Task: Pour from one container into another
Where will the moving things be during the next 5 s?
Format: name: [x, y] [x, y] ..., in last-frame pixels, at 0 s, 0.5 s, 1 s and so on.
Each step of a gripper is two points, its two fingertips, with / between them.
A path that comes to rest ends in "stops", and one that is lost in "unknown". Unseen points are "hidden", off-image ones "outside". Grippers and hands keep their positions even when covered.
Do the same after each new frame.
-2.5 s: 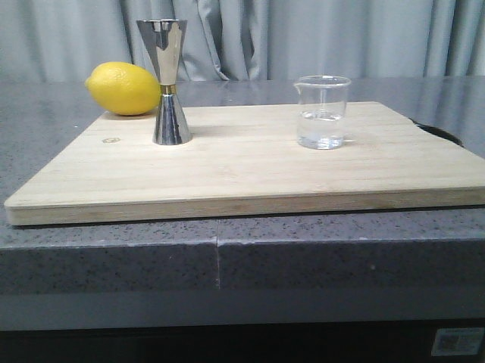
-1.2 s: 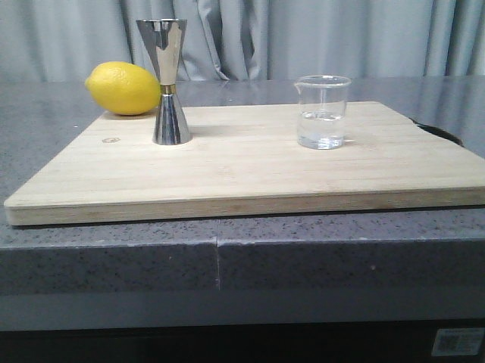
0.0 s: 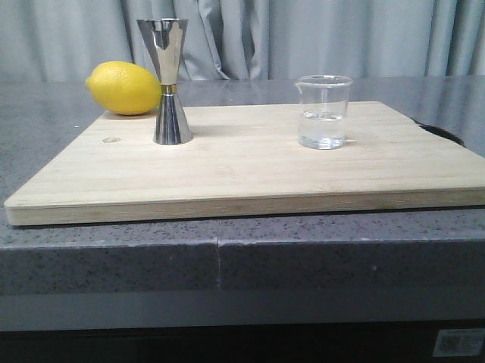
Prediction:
robot's left gripper: outside outside outside outside outside [82, 54]/[92, 52] [123, 97]/[131, 100] [143, 99]/[152, 103] [168, 94]/[180, 98] [197, 89]/[210, 92] [198, 99]/[207, 104]
robot's right gripper: outside outside outside outside outside outside outside outside [460, 0]/outside stops

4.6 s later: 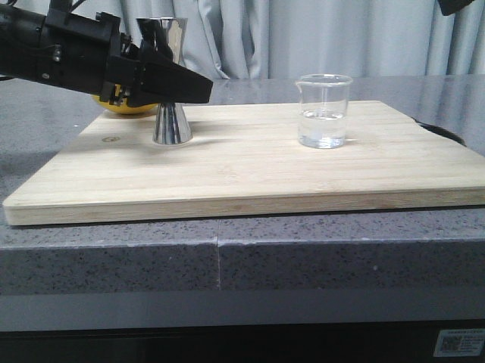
steel double-cone jigger: [167, 82] [167, 82] [167, 82] [167, 81] [167, 77] [175, 63] [189, 60] [191, 64] [193, 66] [195, 67] [197, 69]
robot's left gripper: [198, 90]/[210, 93] [197, 100]/[206, 105] [187, 99]/[194, 103] [187, 98]/[191, 101] [190, 95]/[193, 97] [195, 78]/[197, 78] [214, 76]/[216, 76] [214, 82]/[215, 83] [213, 83]/[215, 83] [222, 86]/[223, 87] [222, 86]/[223, 87]
robot's right gripper: outside outside outside [455, 5]/outside [451, 16]/outside [479, 14]/outside [429, 64]/outside [364, 95]/[436, 79] [320, 121]/[387, 103] [288, 108]/[353, 92] [287, 115]/[341, 103]

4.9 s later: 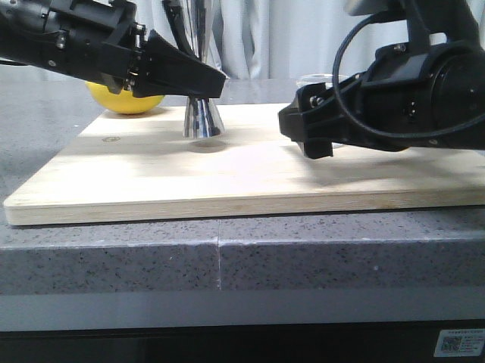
steel double-cone jigger: [197, 69] [197, 69] [197, 69] [199, 69] [210, 71] [224, 73] [227, 72] [236, 73] stops
small glass beaker: [323, 112] [323, 112] [323, 111] [323, 100] [326, 55] [308, 0] hidden hidden hidden hidden hidden
robot's left gripper: [222, 86]/[223, 87] [222, 86]/[223, 87] [222, 86]/[223, 87] [222, 86]/[224, 87] [237, 88]/[238, 89] [251, 89]/[252, 91] [252, 88]/[253, 89] [264, 91]/[265, 92] stops
robot's right gripper: [285, 114]/[344, 101] [289, 113]/[338, 102] [295, 111]/[331, 103] [297, 106]/[330, 99] [306, 57]/[341, 50] outside outside outside outside outside outside

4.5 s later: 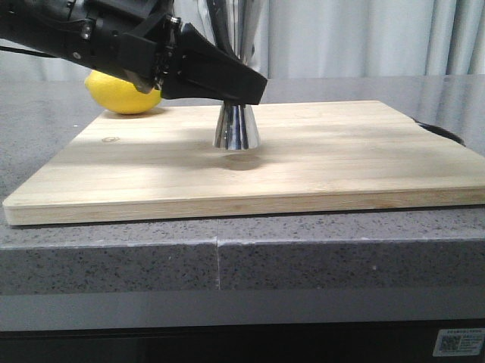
small glass beaker: hidden hidden hidden hidden hidden hidden hidden [305, 0] [302, 0] [300, 0] [292, 0]

